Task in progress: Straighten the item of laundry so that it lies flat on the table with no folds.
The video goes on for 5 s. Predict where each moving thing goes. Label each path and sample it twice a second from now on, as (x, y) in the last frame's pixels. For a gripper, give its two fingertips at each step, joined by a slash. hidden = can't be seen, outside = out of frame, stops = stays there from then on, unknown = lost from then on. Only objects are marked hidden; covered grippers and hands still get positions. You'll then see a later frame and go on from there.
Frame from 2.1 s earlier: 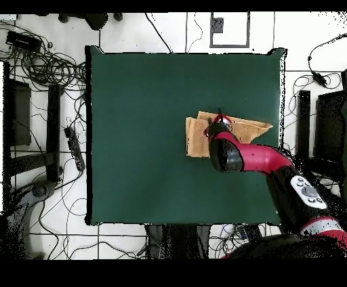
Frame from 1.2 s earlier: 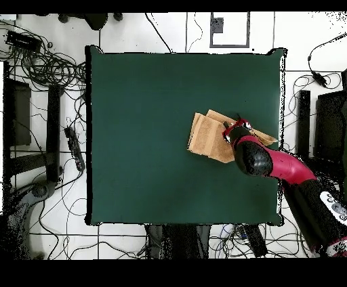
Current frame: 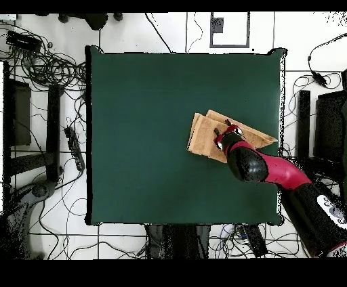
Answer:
tan towel: (226, 138) (226, 138) (225, 138) (224, 137) (223, 136) (224, 137) (226, 138) (229, 141) (229, 149) (230, 156) (233, 166)
gripper: (216, 129)/(225, 123) (215, 129)/(223, 124) (213, 129)/(221, 123) (214, 126)/(214, 126) (212, 126)/(212, 126) (215, 128)/(215, 128) (220, 138)/(220, 138) (228, 155)/(228, 155) (238, 170)/(238, 170) (246, 189)/(246, 189) (251, 197)/(251, 197)

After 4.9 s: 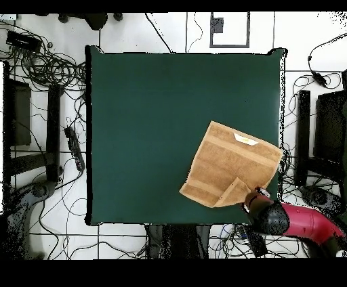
tan towel: (233, 165) (235, 172) (235, 172) (230, 171) (228, 172) (229, 174) (229, 175) (229, 177) (228, 181) (228, 184) (228, 185)
gripper: (249, 195)/(249, 195) (252, 205)/(252, 205) (250, 204)/(250, 204) (238, 203)/(238, 203) (234, 207)/(234, 207) (239, 213)/(239, 213) (239, 214)/(239, 214) (239, 216)/(239, 216) (235, 219)/(239, 216) (233, 222)/(241, 215) (238, 228)/(244, 220)

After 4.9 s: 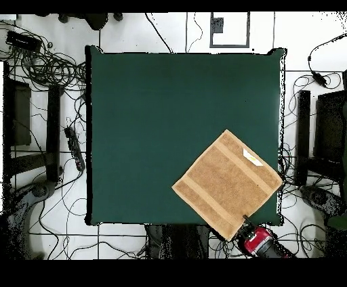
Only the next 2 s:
gripper: (235, 225)/(242, 218) (252, 238)/(258, 229) (262, 226)/(268, 217) (234, 186)/(241, 178) (211, 175)/(219, 167)

